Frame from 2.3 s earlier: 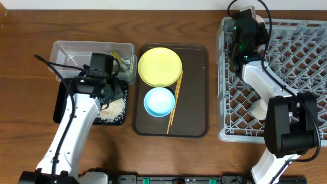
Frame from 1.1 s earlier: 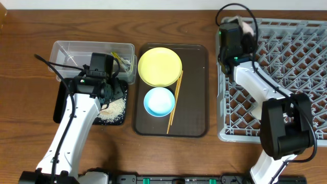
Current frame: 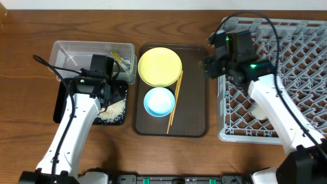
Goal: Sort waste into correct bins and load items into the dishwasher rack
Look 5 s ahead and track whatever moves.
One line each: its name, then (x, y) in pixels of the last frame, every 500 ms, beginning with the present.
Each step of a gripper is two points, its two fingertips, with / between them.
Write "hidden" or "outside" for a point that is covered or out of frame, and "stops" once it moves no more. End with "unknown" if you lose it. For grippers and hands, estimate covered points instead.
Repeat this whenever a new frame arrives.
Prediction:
light blue bowl: (159, 102) (159, 102) (160, 102) (164, 103) (200, 63) (262, 28) hidden hidden (280, 34) (271, 34) (265, 40)
robot's left gripper: (97, 102)/(114, 95) (89, 106)/(105, 97) (89, 105)/(105, 97) (89, 105)/(105, 97) (89, 105)/(105, 96) stops
robot's right gripper: (199, 64)/(215, 58) (171, 93)/(182, 88) (174, 100)/(177, 99) (177, 98)/(177, 98) (221, 56)/(221, 56) (289, 27)/(289, 27) (301, 29)/(301, 29) (299, 32)/(299, 32) (294, 34)/(294, 34) (277, 35)/(281, 35) (268, 49)/(277, 48)

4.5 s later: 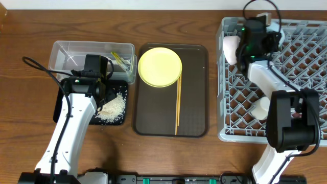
light blue bowl: (271, 34) (265, 40) (261, 43) stops
wooden chopstick: (180, 99) (180, 99) (180, 99) (180, 99) (180, 99) (181, 99) (183, 99) (186, 99) (193, 99) (209, 96) (226, 92)
robot's right gripper: (277, 35)/(281, 35) (268, 49)/(277, 48) (241, 51)/(258, 49) (183, 78)/(195, 74) (177, 99)/(189, 97) (180, 99)/(192, 98) (178, 99)/(190, 97) (189, 101)/(190, 101) (191, 102)/(191, 102) (215, 83)/(215, 83) (231, 89)/(231, 89)

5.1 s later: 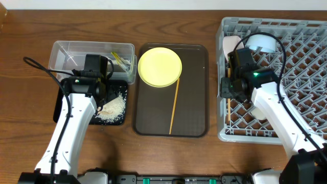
wooden chopstick: (174, 106) (174, 106) (174, 106) (182, 104) (200, 100) (219, 95) (226, 94) stops
yellow plate: (160, 67) (160, 67) (160, 67) (160, 67) (160, 66) (160, 66) (160, 65) (160, 65) (160, 65) (160, 65) (173, 65)
robot's right gripper: (228, 90)/(233, 91) (218, 79)/(230, 79) (179, 87)/(190, 84) (174, 103)/(182, 101) (185, 102)/(185, 102) (211, 78)/(211, 78) (235, 85)/(235, 85) (228, 84)/(236, 84) (202, 56)/(215, 55) (179, 66)/(191, 65) (182, 73)/(183, 73)

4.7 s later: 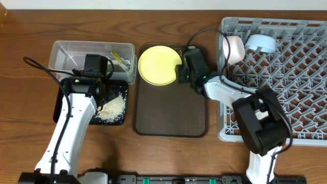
yellow plate: (160, 65) (182, 64) (205, 63) (228, 69) (244, 77) (240, 80) stops
robot's left gripper: (89, 102)/(108, 92) (89, 103)/(108, 93) (89, 103)/(108, 93) (89, 103)/(108, 93) (89, 103)/(108, 93) (89, 103)/(108, 93) (90, 102)/(108, 93) (96, 109)/(116, 102) (93, 111)/(114, 105) (90, 117)/(114, 109) (89, 117)/(115, 109)
robot's right gripper: (176, 69)/(187, 68) (185, 74)/(185, 74) (215, 58)/(215, 58) (266, 54)/(266, 54) (269, 64)/(269, 64) (244, 61)/(252, 60) (239, 59)/(257, 59) (238, 84)/(260, 87) (235, 98)/(261, 100) (233, 110)/(259, 111) (233, 111)/(258, 112)

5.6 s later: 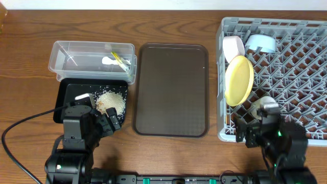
robot's left gripper: (89, 117)/(115, 109) (89, 117)/(115, 109) (89, 117)/(115, 109) (89, 117)/(115, 109) (89, 117)/(115, 109) (89, 117)/(115, 109) (89, 118)/(115, 111) (89, 114)/(115, 110) (92, 103)/(117, 103) (94, 104)/(120, 105) (94, 104)/(120, 105)
robot's right gripper: (236, 118)/(263, 115) (237, 117)/(266, 110) (236, 106)/(265, 101) (243, 105)/(272, 104) stops

